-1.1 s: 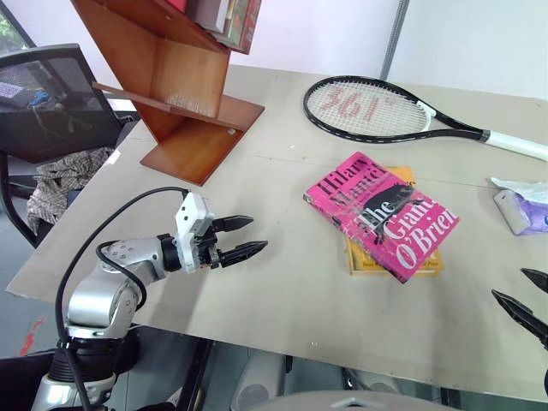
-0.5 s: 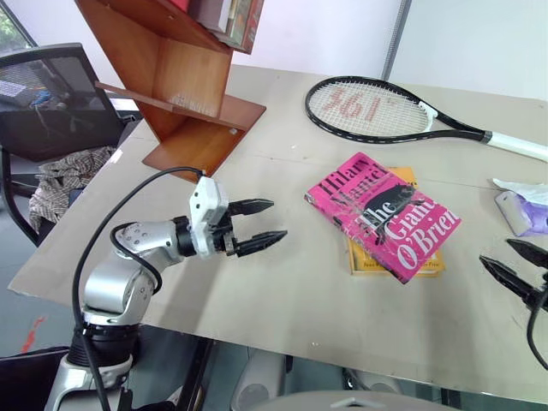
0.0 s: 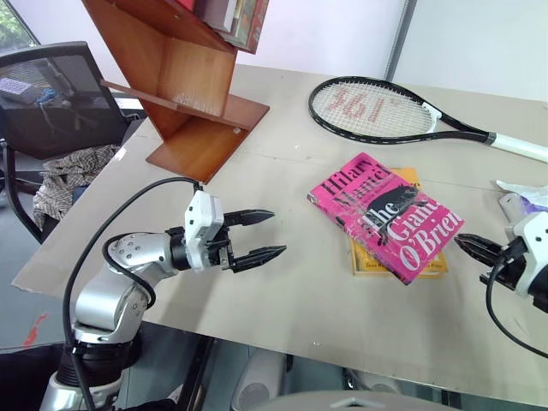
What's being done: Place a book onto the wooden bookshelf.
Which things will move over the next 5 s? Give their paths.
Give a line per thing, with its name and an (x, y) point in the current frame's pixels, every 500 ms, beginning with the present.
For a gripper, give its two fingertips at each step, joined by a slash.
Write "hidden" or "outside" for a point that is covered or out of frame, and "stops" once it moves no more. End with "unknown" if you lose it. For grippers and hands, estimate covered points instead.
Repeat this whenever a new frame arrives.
pink book: (385, 215) (378, 212) (376, 209) (382, 205) (387, 202) (363, 193) (330, 151) (272, 84) (204, 67) (174, 82) (147, 91)
left gripper: (275, 214)/(287, 247) (272, 217)/(284, 249) (294, 215)/(303, 233) (320, 213)/(326, 213) (347, 211)/(349, 193) (325, 199)/(325, 191) (290, 160)/(290, 154) (222, 86)/(224, 90) (150, 52)/(155, 70) (132, 61)/(135, 81) (120, 99)/(128, 126)
right gripper: (458, 234)/(454, 238) (445, 230)/(441, 237) (450, 237)/(439, 257) (468, 247)/(447, 282) (485, 257)/(455, 307) (476, 256)/(446, 305) (458, 239)/(432, 287) (434, 204)/(411, 250) (420, 175)/(395, 222) (420, 153)/(393, 205) (419, 146)/(395, 200)

